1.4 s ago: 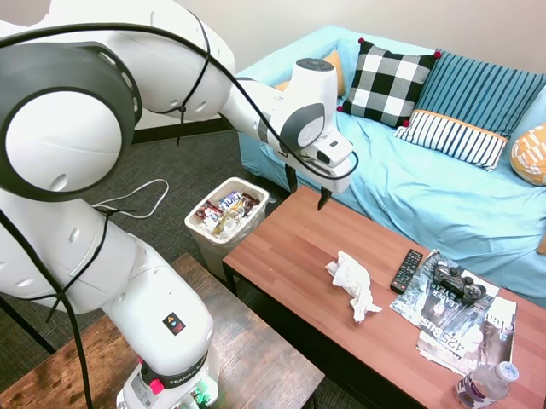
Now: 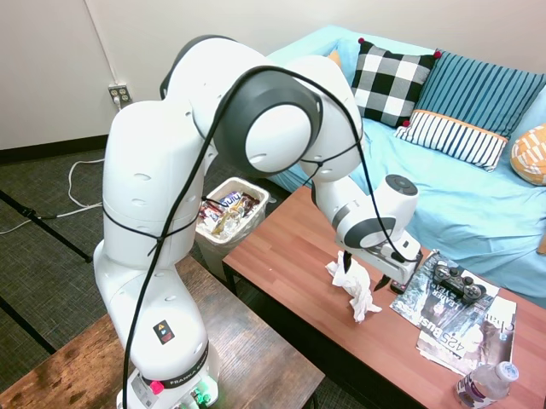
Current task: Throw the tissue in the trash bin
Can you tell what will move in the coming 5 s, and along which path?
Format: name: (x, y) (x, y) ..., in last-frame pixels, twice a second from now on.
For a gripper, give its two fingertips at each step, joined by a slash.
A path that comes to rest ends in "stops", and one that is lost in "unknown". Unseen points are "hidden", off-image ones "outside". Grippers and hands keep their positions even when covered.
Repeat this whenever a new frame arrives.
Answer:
crumpled white tissue: (353, 284) (352, 285) (352, 285) (350, 285) (342, 272) (319, 244) (254, 201) (226, 195) (225, 204) stops
robot gripper: (346, 273)/(375, 291) (344, 280)/(369, 297) (343, 287)/(363, 303) (347, 292)/(359, 301) (343, 280)/(351, 284) (322, 249)/(327, 251) (254, 200)/(259, 203) (226, 192)/(231, 195) (221, 199)/(226, 202) (217, 198)/(225, 203) (214, 196)/(225, 201)

